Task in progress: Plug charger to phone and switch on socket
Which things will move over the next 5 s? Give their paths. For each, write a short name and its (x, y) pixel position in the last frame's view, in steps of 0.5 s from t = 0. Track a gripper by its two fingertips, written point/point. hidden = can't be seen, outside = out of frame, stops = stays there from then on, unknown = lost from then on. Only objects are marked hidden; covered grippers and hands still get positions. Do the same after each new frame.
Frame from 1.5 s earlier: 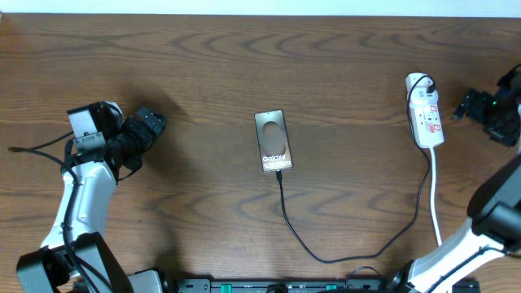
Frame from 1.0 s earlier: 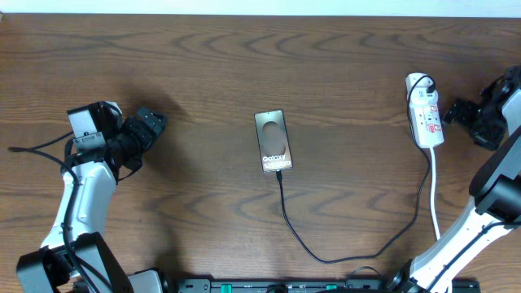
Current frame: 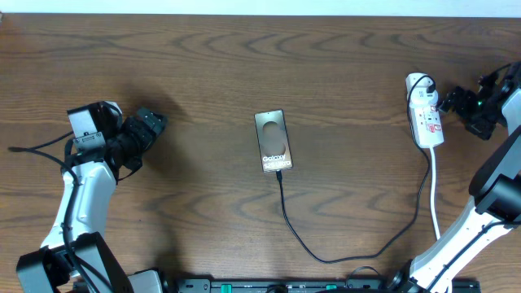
robot's right gripper: (439, 106)/(466, 126) (437, 107)/(465, 127) (436, 108)/(465, 127) (434, 107)/(464, 126) (432, 110)/(462, 129) (431, 121)/(466, 137) (442, 90)/(485, 103) stops

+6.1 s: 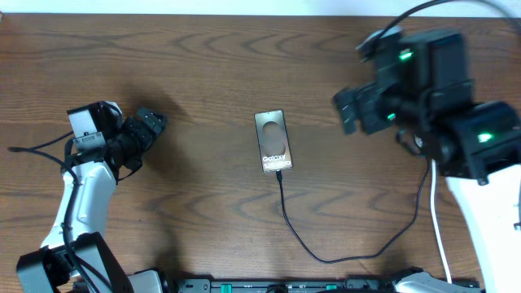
robot's left gripper: (145, 143)/(164, 117) (145, 143)/(164, 117) (145, 143)/(164, 117) (145, 143)/(164, 117) (145, 143)/(164, 117) (145, 143)/(164, 117) (145, 143)/(164, 117) (140, 136)/(160, 110) (126, 120)/(156, 102) (119, 149)/(153, 133) (105, 187)/(144, 175)
robot's right gripper: (334, 102)/(382, 83) (315, 105)/(358, 85) (337, 152)/(377, 144) (343, 182)/(380, 176) (349, 179)/(388, 173) (370, 168)/(412, 165) stops

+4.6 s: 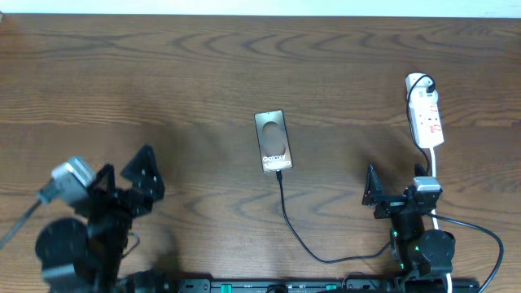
robot's left gripper: (114, 163)/(150, 146) (107, 192)/(145, 180) (84, 159)/(124, 156) (102, 157)/(138, 153) (123, 172)/(155, 158) stops

